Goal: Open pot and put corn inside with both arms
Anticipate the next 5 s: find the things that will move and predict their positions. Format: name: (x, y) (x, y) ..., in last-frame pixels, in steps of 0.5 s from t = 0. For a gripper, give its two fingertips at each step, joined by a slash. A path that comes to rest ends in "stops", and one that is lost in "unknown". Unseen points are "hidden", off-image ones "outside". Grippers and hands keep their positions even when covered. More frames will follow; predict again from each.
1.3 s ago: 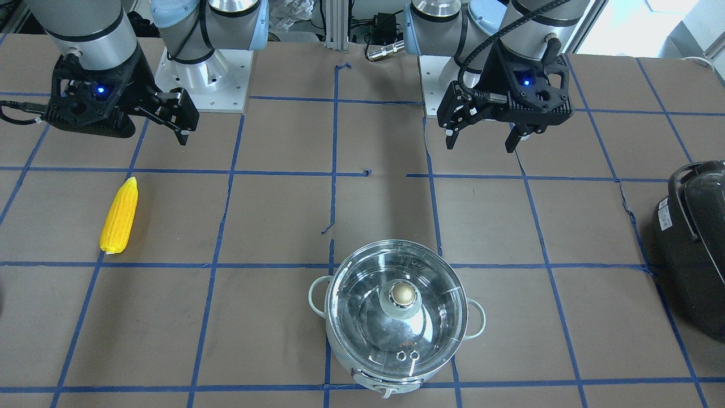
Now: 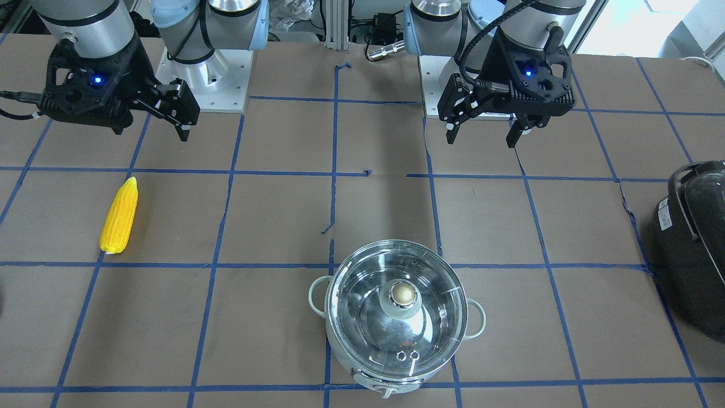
robot's left gripper: (506, 145)/(451, 142) (506, 146)/(451, 142) (506, 145)/(451, 142) (504, 147)/(449, 144) (505, 148)/(450, 144) (509, 152)/(454, 149) (522, 183)/(465, 182) (479, 253)/(423, 254) (433, 300)/(379, 300) (420, 304)/(369, 303) (419, 305)/(377, 304)
robot's right gripper: (184, 137)/(125, 131) (194, 138)/(136, 133) (195, 139)/(136, 135) (186, 144)/(127, 139) (172, 157)/(115, 148) (148, 189)/(93, 178) (116, 225)/(67, 210) (121, 216)/(79, 207) (143, 209)/(103, 202) (144, 215)/(106, 212) (128, 227)/(105, 225)

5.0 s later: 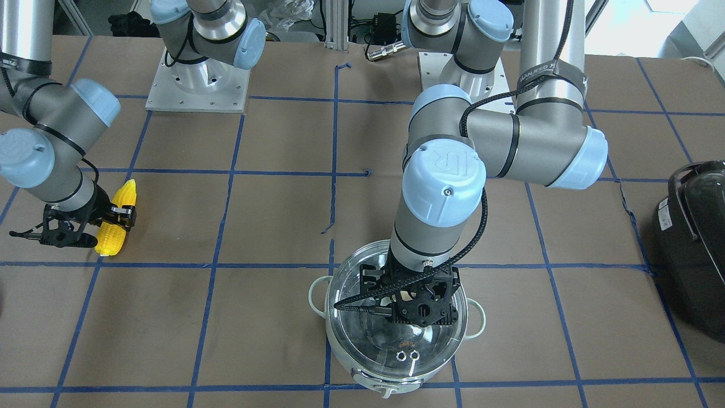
yellow corn cob: (117, 218) (98, 240) (142, 251) (215, 269) (294, 288) (373, 307) (383, 313) (391, 318) stops
glass pot lid with knob: (398, 306) (398, 306) (401, 306) (448, 298) (508, 288) (568, 278) (562, 273) (555, 268) (554, 270) (551, 273) (548, 275)
robot's left gripper: (420, 305)/(377, 304) (413, 304)/(384, 303) (423, 300)/(394, 300) (518, 289)/(488, 291) (596, 275)/(570, 280) (589, 274)/(566, 278) (574, 272)/(551, 271) (571, 265)/(550, 264) (568, 267)/(547, 266) (569, 270)/(548, 269) (588, 270)/(547, 268)
robot's right gripper: (126, 227)/(104, 226) (107, 249)/(84, 247) (173, 264)/(152, 260) (250, 280)/(229, 276) (334, 304)/(312, 303) (389, 309)/(368, 310) (411, 307)/(380, 316) (416, 295)/(363, 311) (335, 260)/(277, 267) (221, 208)/(159, 202) (200, 176)/(142, 171)

